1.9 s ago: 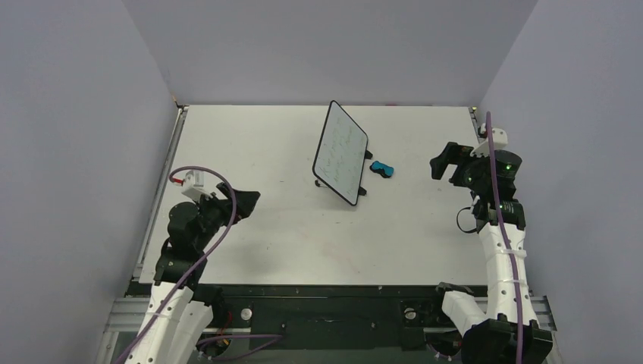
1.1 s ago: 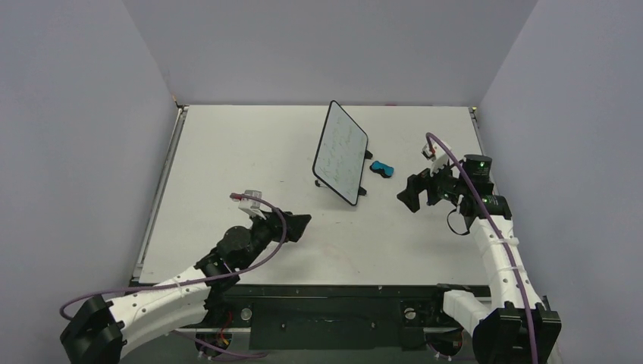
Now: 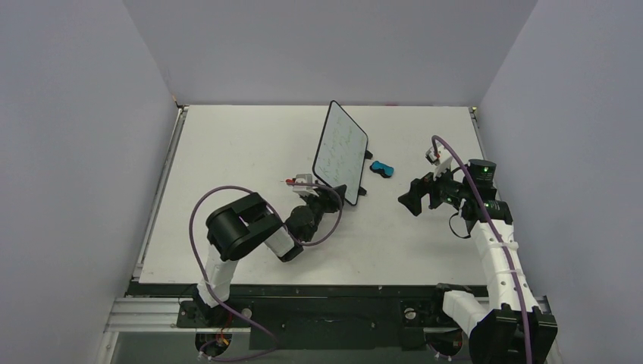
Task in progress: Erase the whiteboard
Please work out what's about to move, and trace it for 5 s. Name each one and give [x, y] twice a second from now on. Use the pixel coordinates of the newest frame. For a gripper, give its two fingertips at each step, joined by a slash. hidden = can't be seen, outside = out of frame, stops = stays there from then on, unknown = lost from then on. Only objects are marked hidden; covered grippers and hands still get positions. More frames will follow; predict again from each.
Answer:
black-framed whiteboard: [341, 153] [341, 152] [332, 133] [326, 122] [315, 151] [310, 195] [313, 213] [313, 214] [312, 215] [313, 216] [330, 224]
blue eraser: [382, 169] [382, 169] [382, 169] [382, 169] [382, 169] [382, 169] [382, 169] [382, 169] [381, 170] [381, 172] [392, 192]
robot's left gripper: [334, 185]/[344, 185] [338, 183]/[345, 183] [334, 174]/[334, 174] [318, 149]/[318, 149] [296, 181]/[296, 181] [290, 220]/[290, 220] [291, 236]/[291, 236] [291, 235]/[291, 235] [291, 236]/[291, 236] [291, 236]/[291, 236] [307, 245]/[307, 245]
robot's right gripper: [399, 198]/[419, 184] [399, 198]/[419, 184] [401, 198]/[421, 184] [401, 202]/[420, 188] [401, 209]/[419, 192] [401, 196]/[414, 177] [400, 178]/[415, 163] [376, 174]/[388, 162] [377, 176]/[385, 168] [379, 173]/[379, 172] [396, 189]/[397, 188]

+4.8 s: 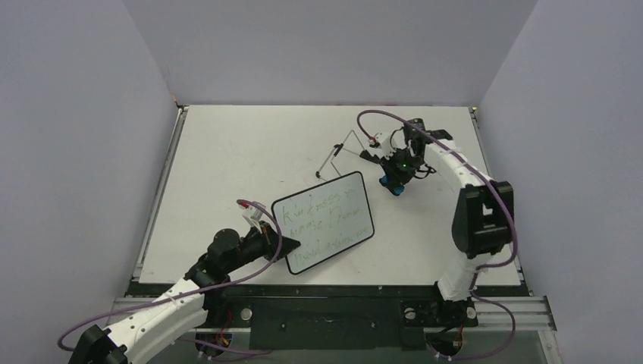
black-framed whiteboard: [323, 222] [347, 229] [363, 234] [372, 238] [378, 240] [381, 244] [382, 244] [381, 241] stops
blue eraser: [391, 186] [394, 204] [387, 208] [366, 210] [344, 223] [339, 230] [341, 228] [346, 221] stops
robot's left gripper: [300, 242]/[300, 242] [323, 246]/[323, 246] [336, 249]/[336, 249] [343, 251]/[343, 251] [351, 249]/[351, 249] [352, 255]/[352, 255] [350, 252]/[350, 252] [349, 245]/[349, 245] stops
robot's right gripper: [390, 188]/[391, 187] [398, 209]/[399, 207] [393, 214]/[394, 211] [365, 211]/[366, 209] [351, 229]/[351, 226] [350, 227]/[350, 224] [351, 225]/[352, 222] [350, 209]/[350, 206] [350, 217]/[351, 214] [349, 221]/[349, 218] [349, 223]/[349, 220]

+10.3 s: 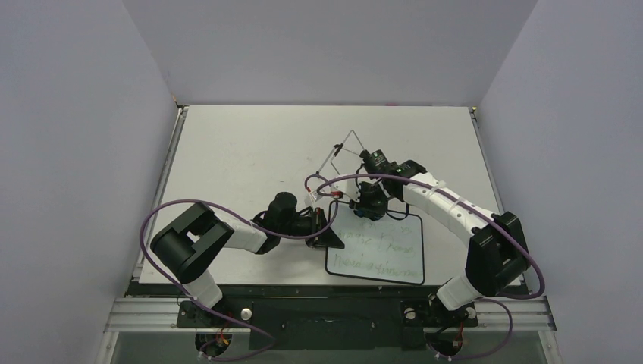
blue eraser: [367, 212] [375, 207] [373, 211] [370, 218] [370, 223] [372, 221] [371, 225] [374, 222] [376, 222] [376, 222] [374, 228]
robot's right gripper: [368, 216]/[368, 213] [374, 212]/[375, 209] [375, 212]/[375, 209] [373, 227]/[373, 224] [373, 227]/[373, 224] [375, 217]/[376, 215] [381, 216]/[381, 214] [376, 230]/[376, 227] [377, 229]/[377, 226] [379, 224]/[379, 221] [376, 230]/[376, 228]

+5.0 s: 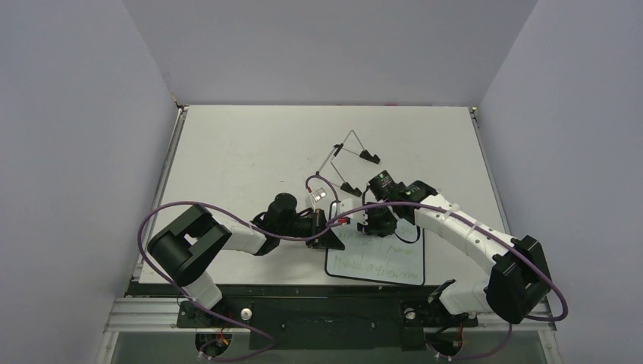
black-framed whiteboard: [376, 243] [376, 243] [376, 243] [376, 243] [376, 244] [376, 244] [375, 240] [374, 230] [377, 223] [375, 217] [374, 216]
blue eraser: [374, 228] [372, 228] [372, 224] [380, 210] [377, 217] [379, 213] [379, 207] [381, 194] [376, 195] [353, 199] [362, 191]
robot's left gripper: [345, 248]/[345, 248] [344, 248]/[344, 248] [345, 248]/[345, 248] [345, 248]/[345, 248] [345, 248]/[345, 248] [345, 249]/[345, 249] [345, 249]/[345, 249] [344, 243]/[344, 243] [350, 235]/[350, 235] stops
robot's right gripper: [376, 232]/[376, 229] [374, 233]/[373, 230] [374, 228]/[374, 225] [381, 213]/[382, 210] [378, 221]/[379, 218] [374, 227]/[374, 225] [376, 220]/[377, 217] [379, 198]/[380, 196] [375, 205]/[377, 203] [349, 204]/[351, 202] [360, 193]/[362, 192]

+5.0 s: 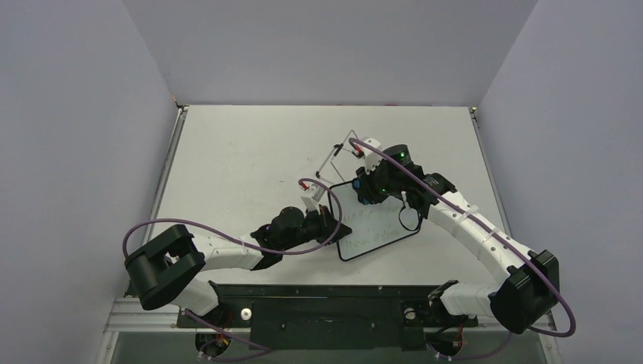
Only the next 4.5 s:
blue eraser: [363, 191] [347, 200] [374, 195] [376, 203] [378, 212] [378, 218] [375, 219] [375, 219] [374, 213] [369, 211]
robot's right gripper: [359, 194]/[362, 192] [348, 204]/[350, 201] [374, 201]/[375, 199] [373, 204]/[375, 202] [380, 202]/[381, 199] [376, 220]/[377, 218] [377, 213]/[378, 210] [381, 211]/[382, 208] [376, 217]/[377, 214] [374, 212]/[375, 209]

